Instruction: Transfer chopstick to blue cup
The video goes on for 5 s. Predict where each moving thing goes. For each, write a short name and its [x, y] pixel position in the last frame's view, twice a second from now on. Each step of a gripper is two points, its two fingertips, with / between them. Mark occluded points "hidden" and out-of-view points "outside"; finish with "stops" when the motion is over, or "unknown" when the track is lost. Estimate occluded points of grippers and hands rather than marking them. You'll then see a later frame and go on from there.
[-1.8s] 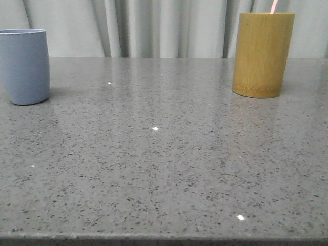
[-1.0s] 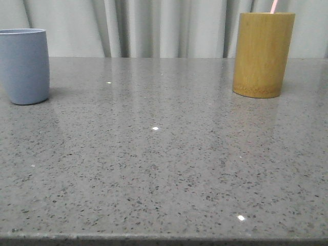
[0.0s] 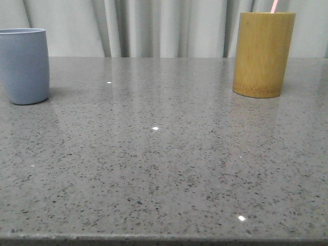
blue cup: [24, 67] [24, 67] [24, 67] [24, 67] [24, 67] [24, 67] [66, 46] [110, 39] [143, 65] [147, 67] [149, 68]
left gripper: outside outside outside outside outside [0, 47]/[16, 40] [39, 30]/[49, 26] [82, 24]/[87, 22] [114, 46]/[126, 42] [112, 47]/[140, 41] [105, 33]/[141, 25]

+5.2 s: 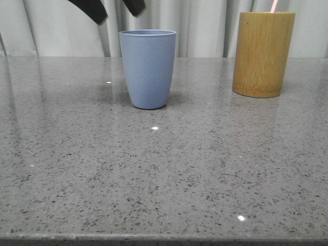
pink chopstick: [270, 22] [270, 22] [270, 22] [270, 22] [270, 22] [270, 22] [270, 22] [272, 19] [283, 8] hidden hidden
bamboo holder: [262, 55] [262, 55] [262, 55] [262, 55] [262, 55] [262, 55] [262, 55] [263, 55] [267, 55] stops

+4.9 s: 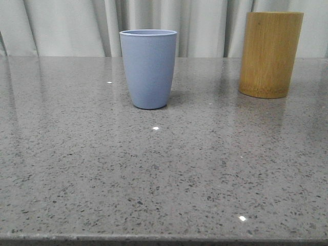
pink chopstick: hidden [154, 12] [145, 25] stops

